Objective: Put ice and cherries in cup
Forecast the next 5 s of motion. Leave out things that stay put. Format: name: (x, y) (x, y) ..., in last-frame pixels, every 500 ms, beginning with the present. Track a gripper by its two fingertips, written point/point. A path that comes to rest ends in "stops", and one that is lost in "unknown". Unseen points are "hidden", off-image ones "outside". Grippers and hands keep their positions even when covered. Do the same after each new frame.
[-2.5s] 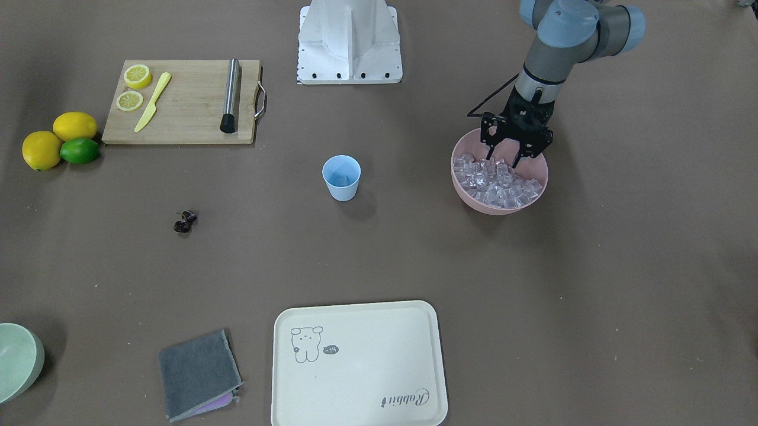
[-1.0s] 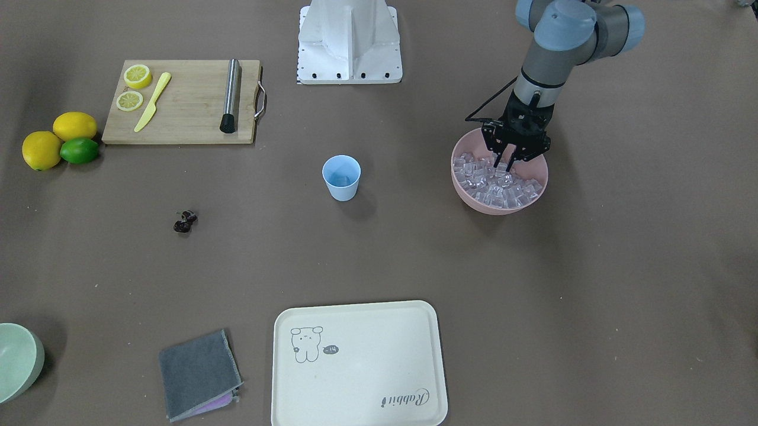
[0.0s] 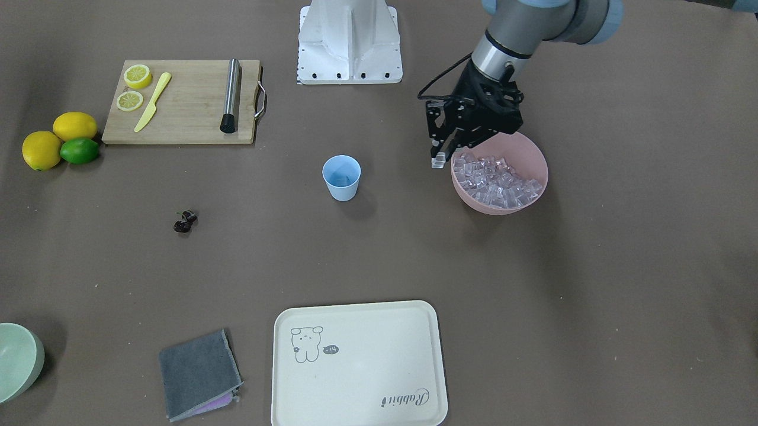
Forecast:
clear ice cube: (438, 161) (404, 162) (369, 163) (344, 165) (346, 172) stops
robot's left gripper: (445, 158)/(435, 155) (376, 163)/(366, 161) (350, 162)/(340, 161) (350, 160)/(337, 158) (372, 149)/(330, 140) (455, 124)/(409, 117) (603, 125)/(552, 116) outside/(737, 113) outside outside outside
robot's right gripper: outside outside outside outside outside outside (65, 180)/(19, 185) (146, 187)/(98, 187) (168, 182)/(120, 183) (186, 186)/(139, 188) (196, 195)/(158, 193)

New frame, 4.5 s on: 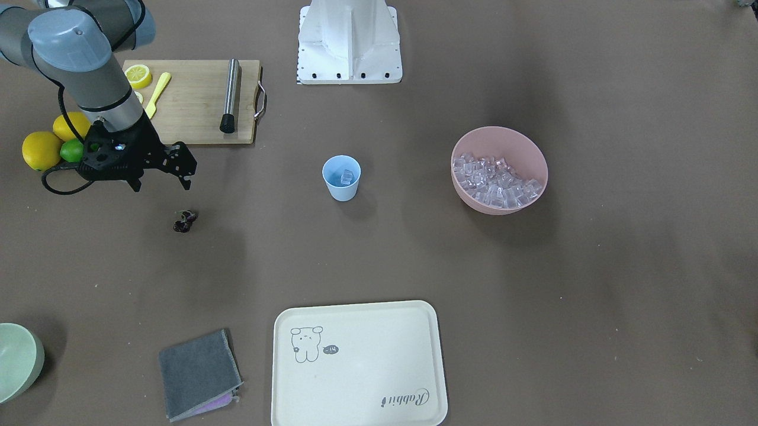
dark cherries: (185, 221) (185, 221) (185, 221) (185, 221) (185, 221) (195, 220) (213, 217) (277, 199) (303, 192) (321, 186) (338, 181)
robot's right gripper: (187, 186)/(141, 188) (197, 196)/(160, 194) (198, 200)/(170, 197) (195, 210)/(173, 206) (195, 215)/(175, 211) (189, 212)/(189, 212) (214, 206)/(214, 206) (276, 192)/(275, 192) (330, 166)/(329, 166) (341, 156)/(341, 156) (349, 155)/(329, 157)

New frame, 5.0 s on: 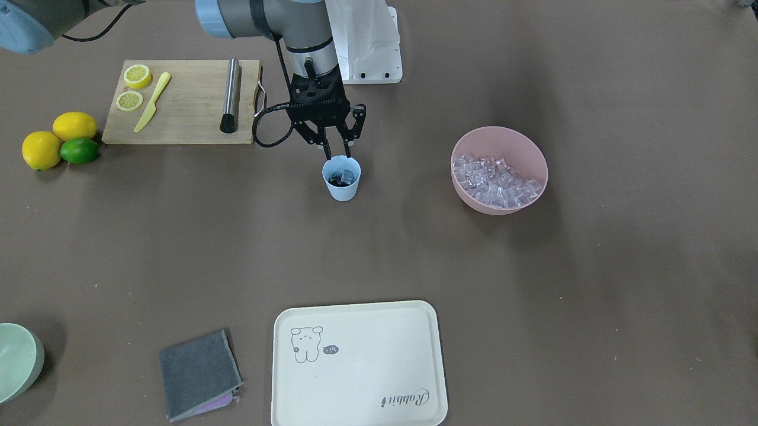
robot's right gripper: (348, 155)/(330, 158) (356, 147)/(313, 153) (300, 171)/(251, 171) (154, 178)/(94, 180) outside outside outside outside outside outside outside

